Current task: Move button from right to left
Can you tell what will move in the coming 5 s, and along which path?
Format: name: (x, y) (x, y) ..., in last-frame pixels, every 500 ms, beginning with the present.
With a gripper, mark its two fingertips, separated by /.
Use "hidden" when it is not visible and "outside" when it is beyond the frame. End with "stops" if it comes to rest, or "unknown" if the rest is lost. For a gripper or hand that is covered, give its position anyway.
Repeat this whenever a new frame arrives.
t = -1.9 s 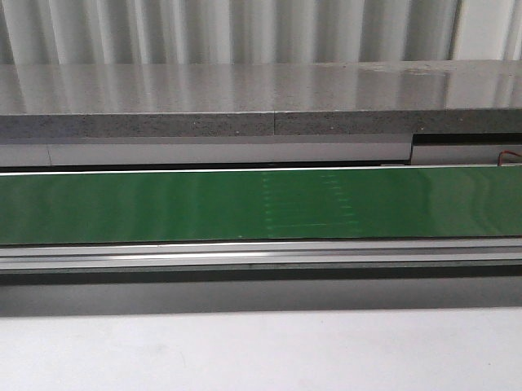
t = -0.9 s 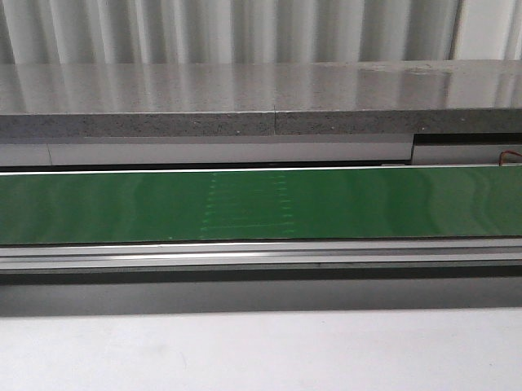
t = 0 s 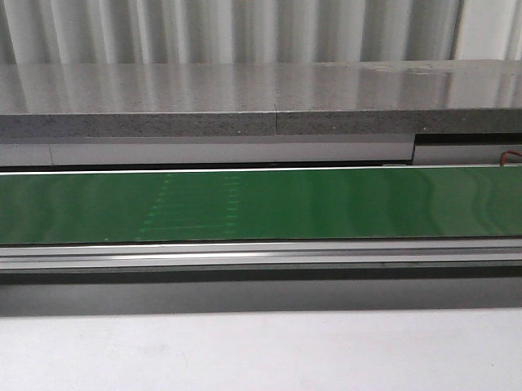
yellow push button with blue base: hidden hidden hidden hidden hidden hidden hidden hidden hidden (520, 172) (511, 181)

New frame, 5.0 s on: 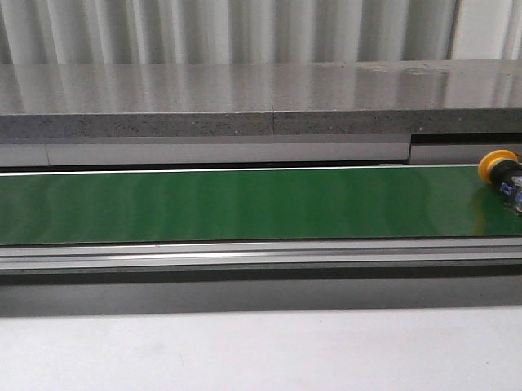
yellow push button with blue base: (511, 181) (489, 185) (462, 186) (434, 187) (403, 187) (371, 187) (341, 188) (311, 188) (281, 189) (251, 189) (209, 145)
robot's left gripper: outside outside outside outside outside outside outside (15, 157)/(86, 146) (186, 189)/(256, 185) (226, 218)/(295, 215) (234, 229)/(267, 229)

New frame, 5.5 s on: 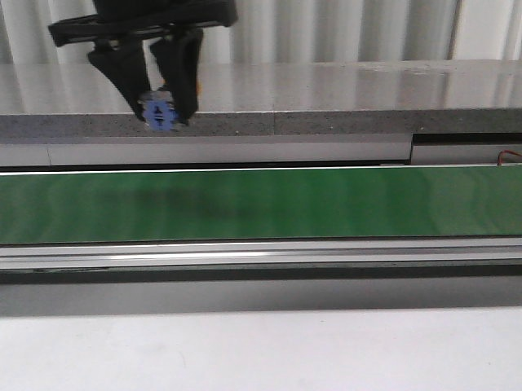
yellow push button with blue base: (167, 102) (24, 88) hidden hidden hidden hidden hidden hidden hidden hidden hidden
robot's left gripper: (153, 138)/(184, 137) (7, 124)/(35, 124) outside outside outside outside outside outside outside outside outside

